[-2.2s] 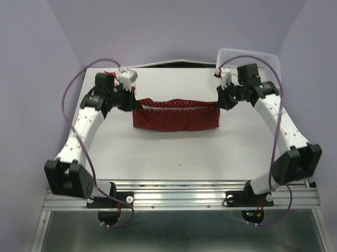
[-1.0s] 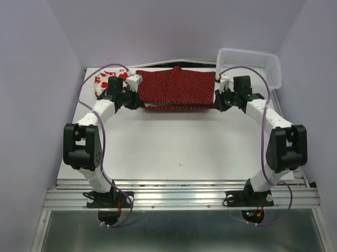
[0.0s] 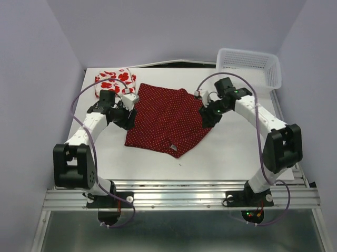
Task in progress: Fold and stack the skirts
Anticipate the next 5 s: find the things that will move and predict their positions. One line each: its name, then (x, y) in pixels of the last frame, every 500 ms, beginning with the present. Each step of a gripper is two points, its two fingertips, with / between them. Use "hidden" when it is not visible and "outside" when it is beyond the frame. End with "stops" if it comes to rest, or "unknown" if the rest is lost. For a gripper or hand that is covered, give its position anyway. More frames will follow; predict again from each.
red polka-dot skirt: (167, 120) (168, 120) (168, 121) (168, 122) (168, 124) (170, 131) (172, 134) stops
robot's left gripper: (127, 121)/(134, 126) (131, 123)/(136, 125) (129, 124)/(135, 126) (128, 121)/(135, 124) (128, 121)/(134, 124) (141, 108)/(146, 110) (144, 92)/(152, 96) (150, 95)/(159, 100) (152, 99)/(160, 103) (151, 100)/(157, 103) (151, 97)/(160, 101)
robot's right gripper: (202, 127)/(205, 122) (175, 134)/(178, 130) (196, 155)/(197, 150) (193, 146)/(196, 139) (203, 143)/(206, 138) (189, 173)/(190, 167) (210, 133)/(215, 129) (221, 144)/(227, 140) (221, 144)/(221, 144) (227, 150)/(227, 150) (217, 132)/(225, 126)

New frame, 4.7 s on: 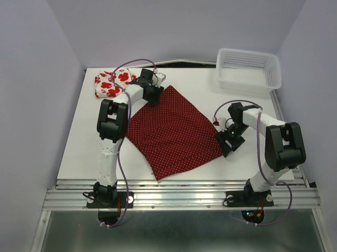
red polka-dot skirt: (172, 134) (172, 135) (172, 136) (169, 139) (166, 142) (168, 142) (168, 142) (168, 143) (168, 143) (169, 142) (170, 139)
robot's left gripper: (151, 100)/(158, 103) (137, 89)/(146, 94) (123, 118)/(130, 120) (124, 121)/(129, 123) (118, 120)/(125, 122) (122, 122)/(127, 123) (122, 122)/(127, 123) (123, 124)/(127, 125) (117, 119)/(125, 123) (121, 120)/(127, 124) (126, 122)/(128, 123)
robot's right gripper: (224, 157)/(232, 151) (211, 111)/(215, 107) (199, 133)/(201, 130) (195, 143)/(197, 139) (188, 152)/(190, 148) (182, 132)/(186, 127) (178, 98)/(182, 88) (172, 97)/(174, 89) (174, 98)/(174, 97) (175, 97)/(175, 97) (178, 95)/(178, 95)

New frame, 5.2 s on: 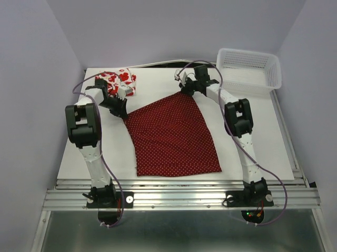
red polka-dot skirt: (171, 138) (164, 126) (165, 117) (165, 124) stops
robot's left gripper: (127, 117)/(127, 117) (123, 100)/(123, 100) (122, 96)/(122, 96) (125, 99)/(125, 99) stops
robot's right gripper: (181, 92)/(181, 92) (185, 82)/(185, 82) (188, 67)/(188, 67) (188, 85)/(188, 85) (185, 88)/(188, 81) (185, 87)/(185, 87) (186, 79)/(186, 79) (184, 81)/(188, 68) (183, 90)/(184, 80) (182, 94)/(182, 86) (181, 97)/(181, 84)

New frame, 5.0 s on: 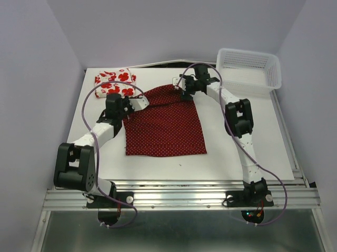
red polka-dot skirt: (164, 122) (164, 122) (164, 123) (164, 123) (162, 122) (166, 130) (165, 132) (166, 133) (166, 135) (167, 135) (167, 138)
robot's left gripper: (125, 101)/(125, 101) (124, 100)/(124, 100) (125, 99)/(125, 99) (125, 99)/(125, 99) (123, 94)/(123, 94) (128, 110)/(128, 110) (131, 133)/(131, 133) (130, 131)/(130, 131) (129, 145)/(129, 145) stops
robot's right gripper: (181, 97)/(181, 84) (180, 95)/(180, 82) (175, 91)/(175, 81) (175, 86)/(175, 86) (182, 82)/(182, 82) (190, 101)/(190, 101) (189, 124)/(189, 124) (190, 124)/(190, 124) (194, 140)/(194, 140) (194, 145)/(194, 145) (194, 147)/(194, 147)

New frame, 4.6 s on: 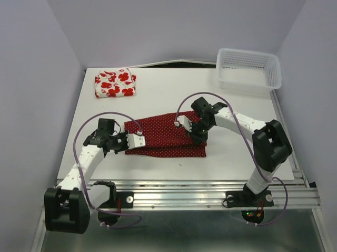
red polka-dot skirt: (167, 135) (167, 138) (167, 140) (166, 141) (170, 133) (171, 125) stops
robot's left gripper: (128, 144)/(128, 144) (128, 148)/(128, 148) (127, 142)/(129, 152) (133, 124)/(137, 130) (130, 118)/(136, 123) (130, 116)/(135, 119) (138, 132)/(140, 133) (138, 125)/(144, 136) (144, 142)/(142, 153) (150, 147)/(149, 151) (151, 147)/(151, 147)
robot's right gripper: (194, 145)/(194, 145) (195, 151)/(195, 151) (193, 160)/(194, 154) (187, 157)/(189, 151) (195, 148)/(196, 143) (196, 108)/(200, 98) (189, 115)/(195, 106) (180, 122)/(185, 117) (169, 136)/(173, 133) (170, 139)/(174, 137) (170, 139)/(174, 137)

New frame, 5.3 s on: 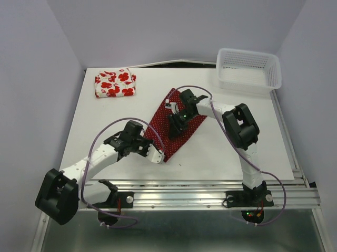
robot's left gripper: (151, 145)/(151, 145) (151, 147)/(148, 155) (159, 150)/(155, 156) (162, 147)/(162, 147) (155, 155)/(155, 155) (160, 145)/(156, 158) (133, 118)/(140, 125) (135, 119)/(143, 124) (136, 117)/(146, 123) (140, 115)/(151, 120) (139, 113)/(151, 118)
robot's right gripper: (170, 139)/(174, 137) (171, 139)/(174, 137) (172, 139)/(175, 137) (172, 139)/(175, 137) (171, 128)/(177, 124) (178, 128)/(183, 125) (165, 153)/(168, 145) (175, 153)/(176, 145) (173, 155)/(175, 138) (171, 170)/(173, 154) (169, 161)/(169, 157)

